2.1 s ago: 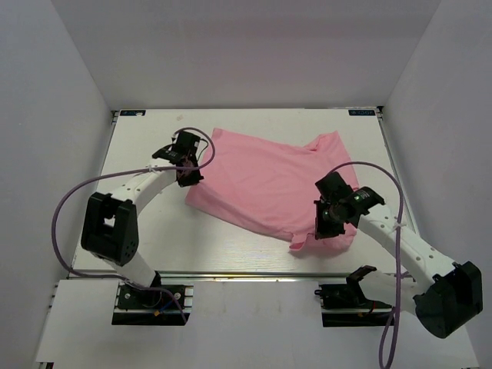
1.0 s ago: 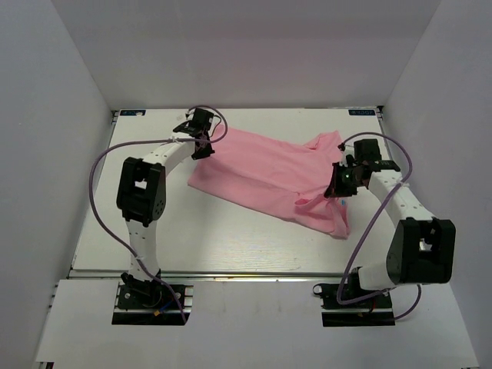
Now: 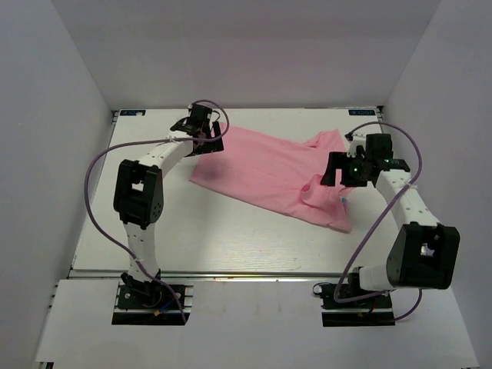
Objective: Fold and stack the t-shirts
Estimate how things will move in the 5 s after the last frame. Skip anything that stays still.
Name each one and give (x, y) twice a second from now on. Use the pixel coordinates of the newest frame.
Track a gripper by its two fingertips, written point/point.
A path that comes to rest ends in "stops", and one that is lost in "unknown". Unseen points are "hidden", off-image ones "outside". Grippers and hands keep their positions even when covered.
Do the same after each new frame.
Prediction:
robot's left gripper: (196, 154)/(218, 150) (203, 175)/(225, 171) (198, 179)/(220, 175) (196, 180)/(218, 177) (192, 182)/(215, 179) (191, 184)/(214, 181) stops
robot's right gripper: (321, 182)/(341, 183) (305, 196)/(324, 193) (304, 184)/(317, 183) (307, 184)/(307, 183) (312, 175)/(312, 175) (318, 177)/(332, 176) (331, 168)/(331, 168) (338, 167)/(352, 168) (335, 166)/(359, 167) (321, 180)/(343, 178) (317, 188)/(333, 185)

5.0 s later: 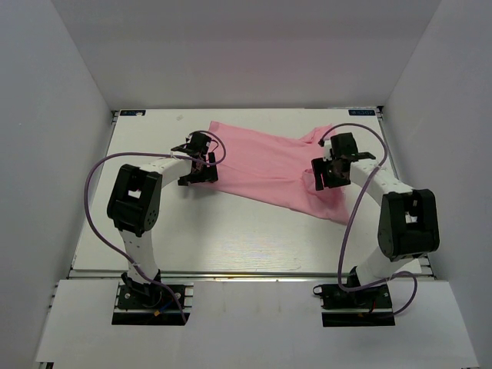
pink t-shirt: (275, 170) (275, 168) (275, 167) (275, 167) (274, 168) (273, 169) (270, 193) (269, 198) stops
robot's left gripper: (188, 184)/(210, 181) (188, 184)/(210, 181) (187, 186)/(209, 183) (187, 182)/(209, 179) (189, 165)/(212, 162) (185, 189)/(207, 185) (172, 221)/(196, 213) (182, 153)/(206, 147) (186, 143)/(208, 141) (194, 150)/(207, 150) (204, 151)/(204, 151)
robot's right gripper: (317, 188)/(333, 185) (326, 185)/(326, 185) (341, 178)/(341, 178) (325, 164)/(347, 168) (313, 190)/(333, 194) (318, 195)/(336, 203) (318, 224)/(337, 235) (331, 150)/(354, 156) (315, 134)/(335, 132) (308, 146)/(327, 142) (315, 144)/(335, 143)

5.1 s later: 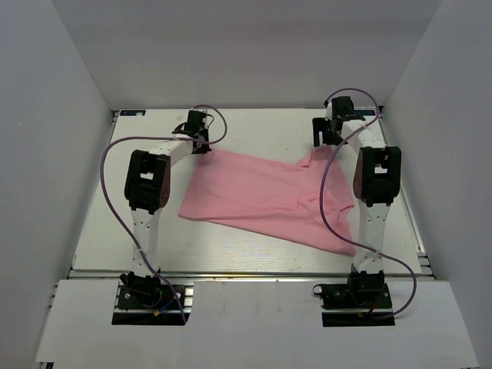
pink t-shirt: (269, 198) (269, 198) (269, 199) (269, 202) (267, 207) (266, 209) (265, 210) (265, 210) (265, 211) (267, 214) (252, 213)
robot's left gripper: (204, 151)/(204, 151) (205, 152)/(205, 152) (204, 153)/(204, 153) (199, 159)/(199, 159) (190, 165)/(190, 165) (189, 159)/(189, 159) (170, 176)/(192, 171) (187, 157)/(210, 154) (203, 182)/(223, 180) (201, 220)/(221, 215) (219, 271)/(239, 268)
robot's right gripper: (316, 145)/(335, 144) (317, 147)/(331, 147) (324, 152)/(324, 152) (333, 162)/(333, 162) (340, 182)/(340, 182) (333, 204)/(333, 204) (320, 221)/(342, 226) (310, 203)/(329, 207) (308, 207)/(327, 217) (305, 186)/(322, 197) (257, 150)/(273, 157)

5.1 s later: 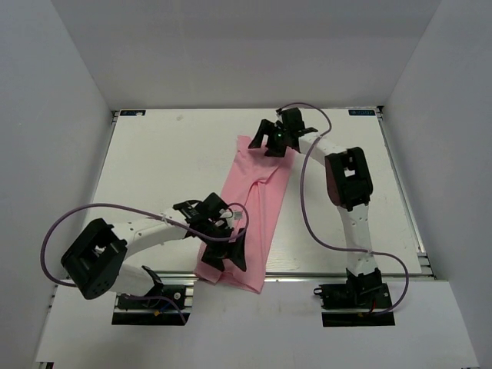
pink t-shirt: (249, 213) (250, 211) (251, 210) (257, 201) (268, 171) (268, 171) (268, 171) (268, 171) (266, 178) (265, 185) (266, 182)
robot's left gripper: (225, 270)/(245, 269) (231, 211)/(256, 215) (195, 201)/(221, 198) (194, 205)/(219, 202) (206, 211)/(230, 210) (212, 211)/(234, 212) (217, 216)/(236, 217) (228, 227)/(230, 227) (233, 226)/(233, 226) (229, 241)/(229, 241) (234, 227)/(234, 227)
robot's right gripper: (251, 147)/(266, 154) (253, 148)/(272, 151) (252, 168)/(273, 168) (263, 163)/(283, 164) (265, 141)/(283, 137) (277, 178)/(297, 177) (275, 221)/(293, 225) (278, 227)/(287, 230) (285, 232)/(285, 232) (287, 246)/(287, 246) (287, 233)/(287, 233)

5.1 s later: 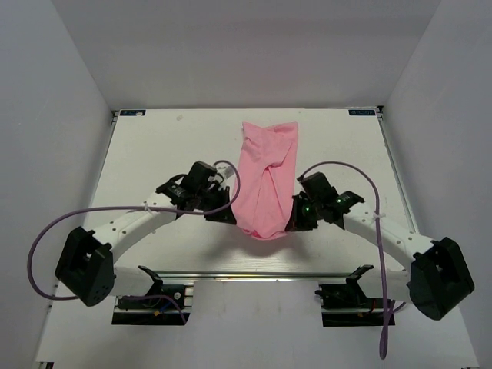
pink t-shirt: (266, 181) (266, 172) (265, 167) (264, 162) (264, 159) (265, 159) (265, 158) (265, 158) (265, 161) (265, 171) (260, 188)
robot's left gripper: (235, 222)/(235, 222) (245, 168)/(245, 168) (238, 160)/(238, 160) (239, 148)/(239, 148) (239, 151)/(242, 151) (225, 148)/(246, 148) (222, 176)/(242, 177) (225, 180)/(238, 181) (235, 185)/(235, 185) (233, 202)/(233, 202) (232, 192)/(232, 192)
robot's right gripper: (286, 229)/(286, 229) (291, 187)/(291, 187) (292, 176)/(292, 176) (292, 165)/(292, 165) (292, 162)/(292, 162) (283, 145)/(301, 149) (282, 184)/(300, 187) (278, 196)/(292, 200) (281, 195)/(285, 197) (287, 206)/(287, 206) (287, 208)/(287, 208)

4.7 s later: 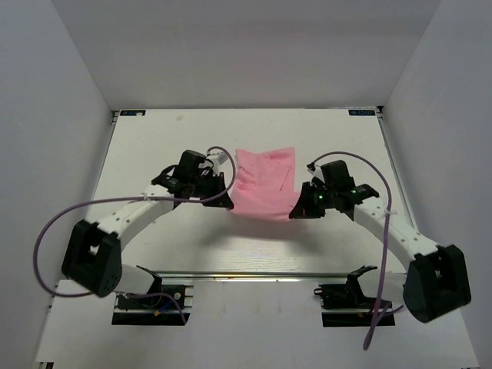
pink t-shirt: (264, 184) (256, 192) (252, 188) (251, 182) (251, 176) (257, 171) (258, 170) (258, 170) (258, 171) (262, 176) (276, 193)
robot's left gripper: (233, 205)/(233, 205) (229, 184)/(229, 184) (220, 176)/(220, 176) (216, 166)/(216, 166) (225, 146)/(225, 146) (231, 135)/(250, 132) (232, 129)/(252, 127) (248, 128)/(265, 131) (254, 132)/(269, 134) (255, 141)/(270, 141) (256, 182)/(270, 183)
robot's right gripper: (290, 216)/(290, 216) (279, 201)/(279, 201) (269, 197)/(269, 197) (276, 189)/(276, 189) (278, 175)/(278, 175) (284, 161)/(287, 165) (295, 138)/(308, 148) (275, 154)/(287, 160) (270, 163)/(281, 170) (275, 168)/(287, 175) (280, 174)/(294, 180)

